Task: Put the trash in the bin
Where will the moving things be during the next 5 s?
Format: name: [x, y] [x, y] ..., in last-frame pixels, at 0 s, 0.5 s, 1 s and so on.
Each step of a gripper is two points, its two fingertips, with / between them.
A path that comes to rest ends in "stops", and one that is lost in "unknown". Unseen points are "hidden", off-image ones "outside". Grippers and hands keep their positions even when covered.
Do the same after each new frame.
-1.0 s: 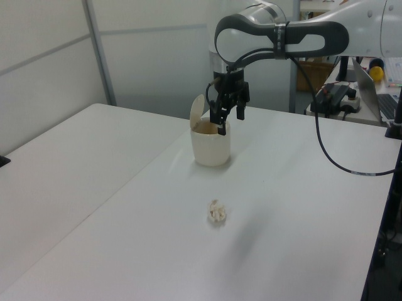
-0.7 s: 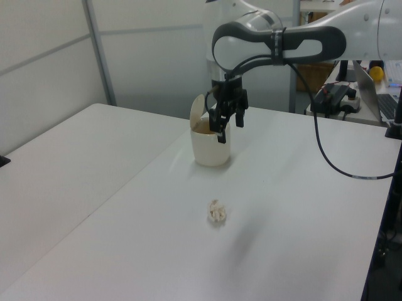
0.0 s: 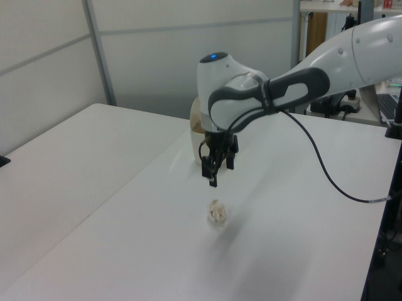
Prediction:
crumpled white paper: [217, 211] [217, 211] [219, 211] [215, 201] [205, 158] [216, 129] [219, 117] [215, 122] hidden hidden hidden
gripper: [230, 169]/[214, 186] [226, 199]/[210, 217] [229, 201]/[216, 221] [219, 201]/[212, 209] [207, 162]/[201, 165] [222, 121]/[215, 123] [221, 117]/[215, 118] [219, 120]/[212, 121] [222, 121]/[203, 123] [224, 118]/[201, 121] [226, 119]/[203, 125]

